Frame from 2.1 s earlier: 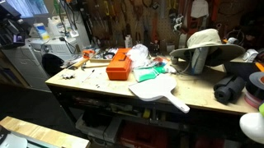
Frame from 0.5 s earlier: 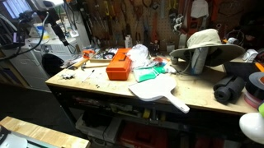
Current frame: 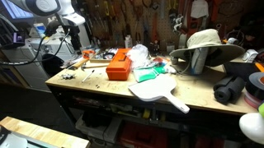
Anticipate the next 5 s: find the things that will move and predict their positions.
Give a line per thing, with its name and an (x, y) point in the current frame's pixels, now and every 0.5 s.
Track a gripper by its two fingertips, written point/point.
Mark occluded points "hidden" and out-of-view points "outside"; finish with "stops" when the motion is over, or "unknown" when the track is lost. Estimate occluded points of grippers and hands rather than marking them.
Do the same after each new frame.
gripper: (80, 54)/(80, 47) (81, 53)/(81, 47) (87, 58)/(86, 51) (97, 64)/(97, 58) (104, 66)/(104, 60) (108, 69)/(108, 63) (108, 68)/(108, 62) (109, 69)/(110, 63) (109, 70)/(111, 65) (111, 69)/(112, 64) (111, 69)/(114, 64)

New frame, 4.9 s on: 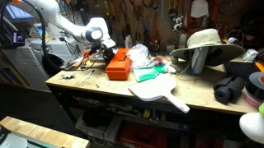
hammer with wooden handle: (94, 66) (94, 66) (94, 65) (94, 64) (93, 61) (92, 60) (91, 59) (90, 58) (86, 56) (81, 55) (77, 55)
gripper: (111, 69)/(114, 64) (112, 70)/(115, 65) (113, 68)/(114, 66) (112, 64)/(113, 62) (109, 55)/(109, 53) (106, 50)/(107, 48) (103, 47)/(103, 45) (97, 44)/(98, 42) (89, 40)/(89, 38) (77, 38)/(78, 36) (69, 38)/(69, 37)

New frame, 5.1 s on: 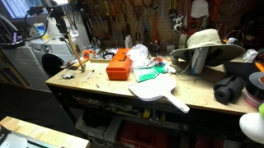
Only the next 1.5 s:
gripper: (68, 39)/(68, 37) (65, 39)/(66, 38) (65, 50)/(66, 47) (62, 53)/(63, 50)

